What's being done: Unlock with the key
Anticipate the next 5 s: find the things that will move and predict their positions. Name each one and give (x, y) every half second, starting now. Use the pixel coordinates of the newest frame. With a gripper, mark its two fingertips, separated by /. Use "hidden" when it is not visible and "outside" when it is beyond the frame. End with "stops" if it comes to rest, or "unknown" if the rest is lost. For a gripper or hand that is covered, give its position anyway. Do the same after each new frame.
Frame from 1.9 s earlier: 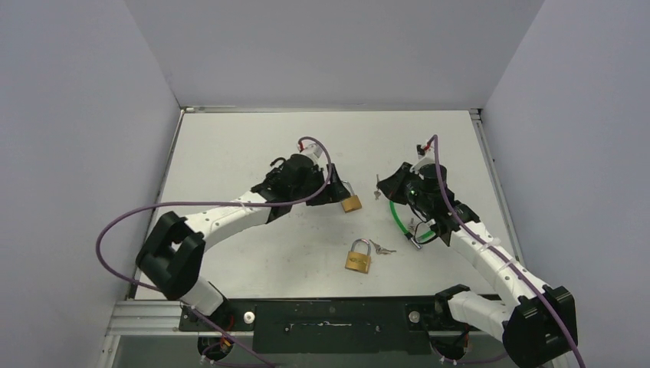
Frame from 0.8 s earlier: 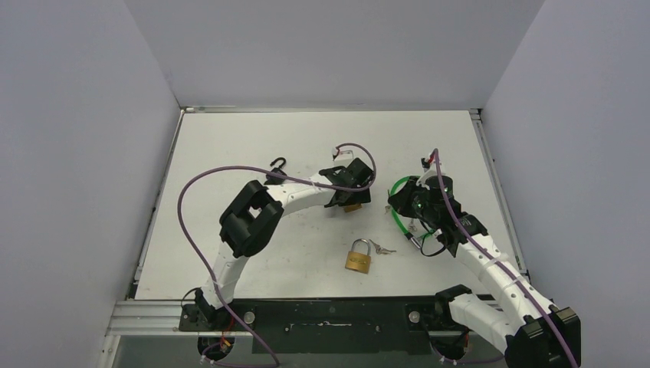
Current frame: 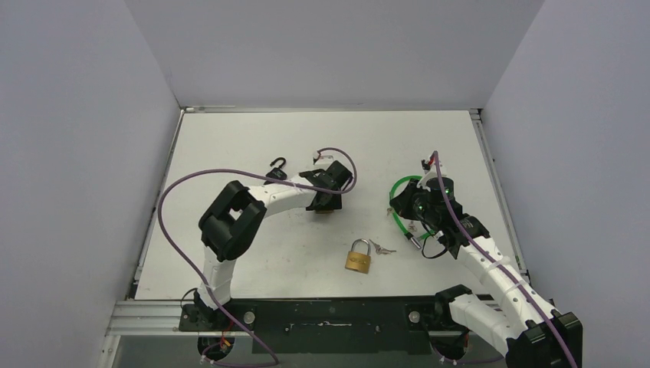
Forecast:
small long-shackle brass padlock: (325, 204) (322, 203) (320, 203) (319, 201) (324, 189) (330, 183) (331, 182) (330, 181) (326, 179) (323, 177) (320, 174)
small silver keys on ring: (390, 208) (390, 208) (389, 208) (374, 207) (350, 208) (342, 207) (341, 206) (339, 204) (335, 201) (331, 196) (327, 190)
robot's left gripper: (318, 206)/(332, 206) (310, 206)/(328, 205) (314, 205)/(326, 204) (313, 206)/(326, 203) (324, 190)/(334, 181) (330, 187)/(338, 177) (329, 189)/(338, 179) (330, 188)/(339, 178) (327, 186)/(335, 175) (325, 185)/(332, 174) (322, 181)/(328, 169)
robot's right gripper: (392, 201)/(392, 201) (392, 201)/(392, 201) (392, 200)/(392, 200) (378, 201)/(378, 201) (340, 205)/(340, 205) (338, 201)/(338, 201) (340, 201)/(340, 201) (339, 199)/(339, 199) (336, 194)/(336, 194) (332, 189)/(332, 189) (328, 181)/(328, 181)

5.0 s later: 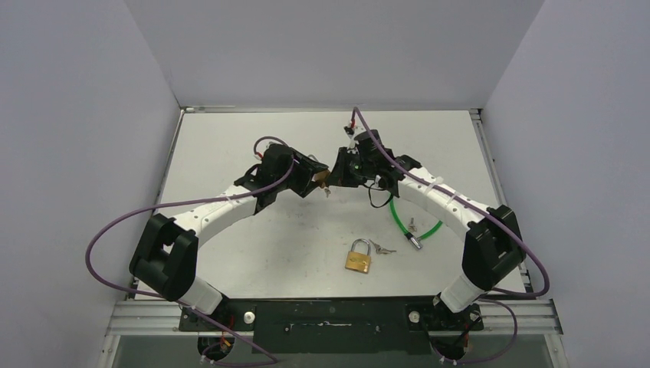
small long-shackle brass padlock: (320, 174) (322, 163) (326, 152) (332, 157) (338, 161) (345, 164) (334, 173) (310, 190) (318, 186) (321, 182) (321, 181)
small silver keys on ring: (327, 189) (327, 181) (333, 175) (324, 186) (328, 190) (335, 193) (327, 196) (308, 205) (315, 202) stops
robot's left gripper: (322, 181)/(328, 169) (325, 170)/(330, 158) (326, 161)/(334, 154) (327, 163)/(338, 167) (334, 167)/(343, 173) (348, 172)/(352, 179) (337, 169)/(345, 173) (303, 191)/(317, 190) (312, 189)/(325, 188) (314, 181)/(334, 178) (297, 176)/(318, 175)
robot's right gripper: (327, 181)/(327, 181) (331, 174)/(331, 174) (337, 160)/(344, 169) (351, 150)/(363, 150) (351, 150)/(357, 151) (351, 154)/(351, 154) (360, 160)/(364, 161) (374, 180)/(379, 182) (375, 185)/(380, 187) (377, 194)/(385, 198) (370, 230)/(381, 232)

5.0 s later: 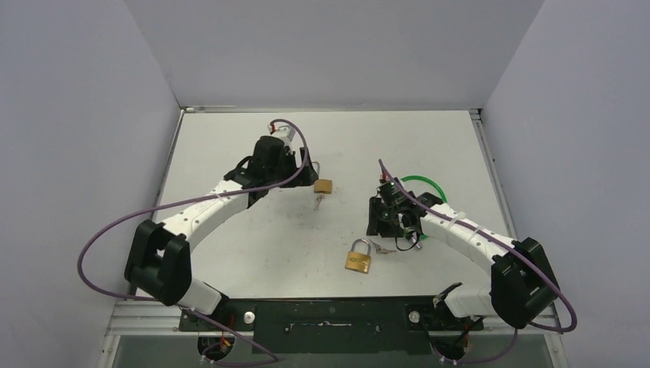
larger silver keys on ring: (382, 248) (382, 248) (382, 248) (382, 248) (376, 239) (365, 221) (349, 211) (343, 208) (342, 207) (340, 200) (343, 188)
robot's left gripper: (296, 177)/(317, 176) (287, 181)/(308, 180) (288, 181)/(308, 180) (287, 181)/(308, 179) (288, 180)/(309, 176) (299, 188)/(317, 180) (328, 198)/(344, 188) (340, 197)/(349, 192) (344, 194)/(345, 194) (346, 192)/(346, 192) (346, 167)/(346, 167)
robot's right gripper: (369, 234)/(380, 235) (374, 244)/(379, 244) (374, 247)/(380, 246) (378, 242)/(378, 242) (375, 230)/(375, 230) (368, 221)/(368, 221) (349, 206)/(349, 206) (342, 203)/(342, 203) (340, 202)/(340, 202) (334, 201)/(345, 198) (353, 182)/(364, 177)

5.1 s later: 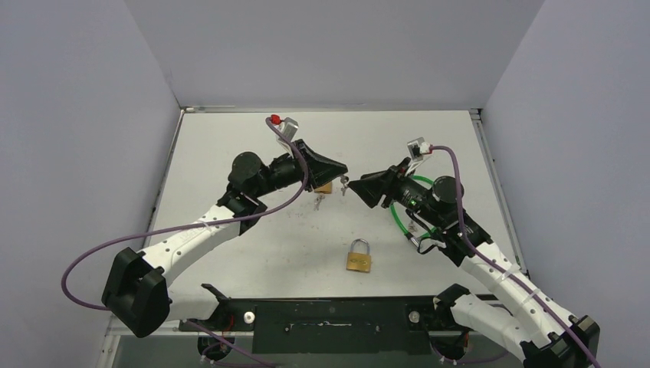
larger silver keys on ring: (344, 184) (345, 185) (344, 180) (343, 181) (343, 183) (342, 181) (347, 181) (382, 185) (406, 211) (412, 226) (411, 227)
robot's left gripper: (347, 167)/(347, 167) (347, 164)/(347, 164) (347, 163)/(347, 163) (346, 163)/(346, 163) (345, 162)/(345, 162) (345, 162)/(345, 162) (330, 140)/(336, 154) (320, 160)/(345, 165) (337, 233)/(364, 244) (345, 256)/(372, 267) (350, 255)/(369, 262)
robot's right gripper: (351, 182)/(360, 176) (348, 169)/(353, 163) (342, 175)/(344, 172) (344, 174)/(346, 170) (343, 171)/(343, 171) (341, 173)/(342, 172) (343, 170)/(343, 170) (375, 171)/(375, 171) (418, 209)/(418, 209) (419, 217)/(419, 217) (419, 218)/(419, 218)

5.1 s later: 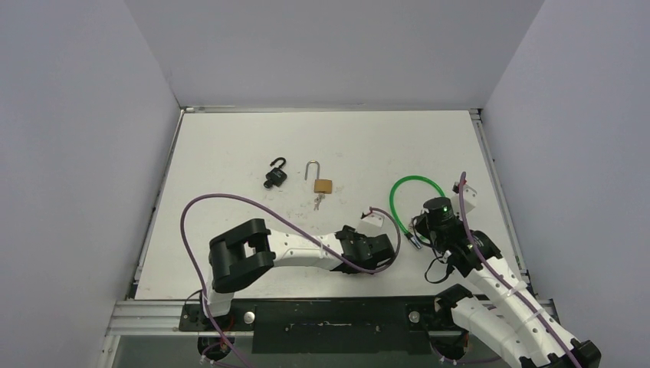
large brass padlock: hidden hidden (306, 240) (305, 233) (306, 206) (308, 189) (307, 189) (306, 189) (305, 189) stops
larger silver keys on ring: (411, 228) (405, 222) (398, 216) (384, 213) (348, 209) (326, 210) (326, 210) (322, 209) (320, 208) (318, 208) (313, 205)
robot's left gripper: (347, 254)/(365, 261) (302, 240)/(320, 241) (296, 242)/(317, 241) (297, 239)/(315, 236) (301, 197)/(314, 185) (305, 194)/(315, 180) (305, 194)/(315, 180) (305, 196)/(315, 181) (304, 195)/(313, 181) stops
robot's right gripper: (420, 219)/(420, 219) (409, 215)/(409, 215) (399, 209)/(399, 209) (386, 205)/(386, 205) (337, 212)/(337, 212) (324, 205)/(324, 205) (323, 206)/(323, 206) (320, 203)/(320, 203) (319, 203)/(319, 203) (315, 200)/(315, 200) (310, 198)/(310, 198)

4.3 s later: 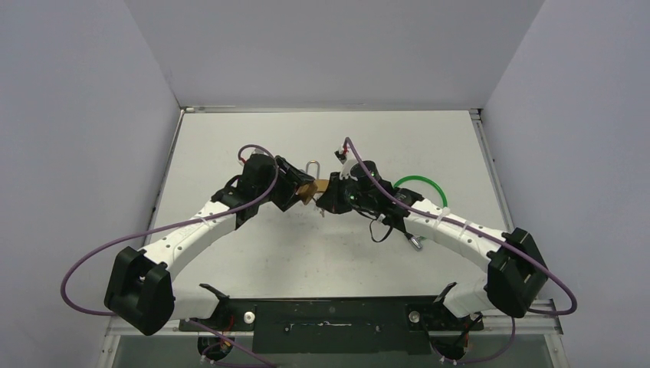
large brass padlock: (305, 188) (301, 188) (299, 186) (299, 177) (302, 169) (310, 182) (314, 188) (320, 192) (325, 198) (324, 210) (313, 227)
larger silver keys on ring: (320, 208) (315, 206) (310, 202) (309, 195) (307, 188) (306, 205) (304, 212) (314, 216) (319, 219) (319, 229) (311, 247)
robot's left gripper: (304, 195)/(313, 180) (300, 197)/(309, 182) (299, 195)/(307, 180) (299, 184)/(305, 169) (298, 172)/(307, 163) (306, 175)/(318, 183) (312, 180)/(322, 192) (313, 172)/(327, 190) (318, 179)/(327, 189) (315, 192)/(321, 196) (268, 201)/(294, 203)
robot's right gripper: (318, 202)/(318, 202) (310, 199)/(310, 199) (307, 196)/(307, 196) (307, 187)/(307, 187) (314, 171)/(325, 178) (316, 157)/(335, 157) (319, 160)/(320, 160) (322, 165)/(322, 165) (322, 171)/(322, 171) (317, 184)/(317, 184) (304, 214)/(305, 215)

